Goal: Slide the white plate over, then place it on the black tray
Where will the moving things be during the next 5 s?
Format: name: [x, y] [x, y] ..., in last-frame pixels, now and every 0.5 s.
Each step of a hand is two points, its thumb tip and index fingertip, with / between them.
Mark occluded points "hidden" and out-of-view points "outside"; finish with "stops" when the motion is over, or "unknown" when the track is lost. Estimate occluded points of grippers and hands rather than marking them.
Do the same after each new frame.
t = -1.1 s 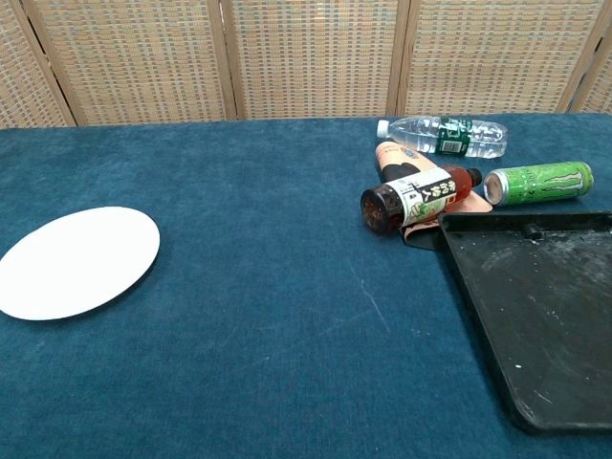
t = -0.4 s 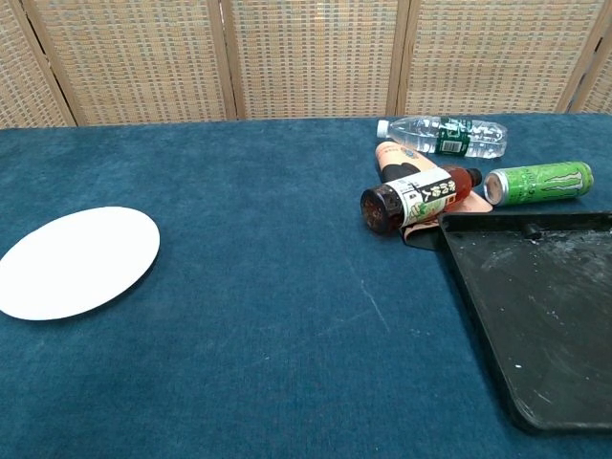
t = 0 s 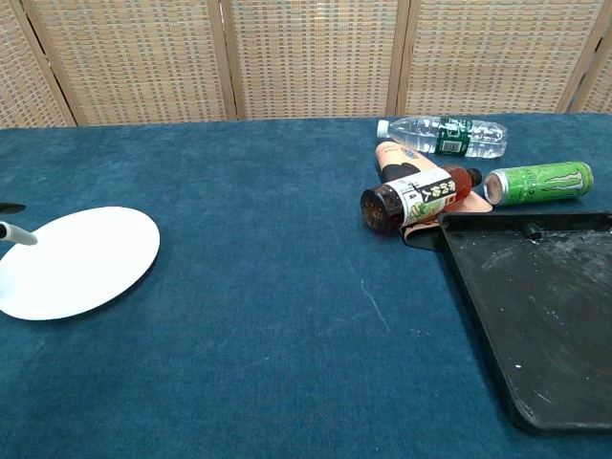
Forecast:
white plate: [76, 263] [76, 263] [76, 249] [77, 218] [161, 193] [318, 245] [349, 301] [367, 330] [370, 335] stops
left robot hand: [0, 320]/[35, 242] [32, 327]/[65, 255] [39, 290]/[65, 267] [37, 219]/[48, 213] [101, 164]/[115, 161] [263, 202]/[277, 196] [244, 323]/[307, 221] [119, 284]/[191, 165] outside outside outside
right robot hand: outside outside outside outside outside outside outside outside [588, 375]/[456, 251] [504, 422]/[377, 339] [454, 431]/[337, 372]

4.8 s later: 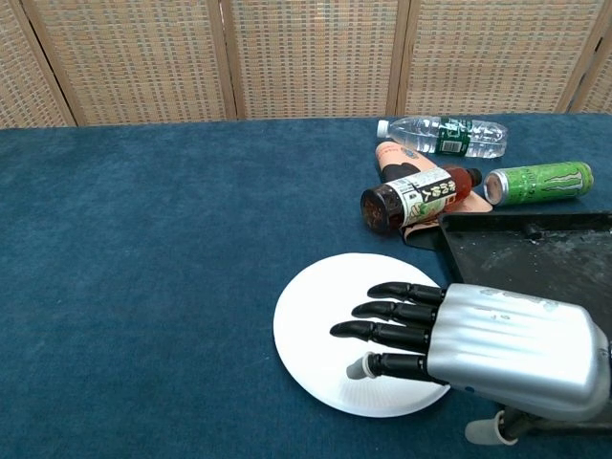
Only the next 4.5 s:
white plate: [370, 335] [370, 335] [361, 319] [342, 268] [338, 249] [317, 244] [470, 180] [583, 224] [576, 285] [574, 306]
right robot hand: [467, 432]/[348, 373] [436, 428]/[321, 370] [404, 398]/[307, 346] [366, 317]/[300, 273] [363, 273]/[361, 265] [369, 247]/[359, 240] [536, 193]/[520, 181] [610, 251]/[610, 230] [610, 311]/[592, 210] outside

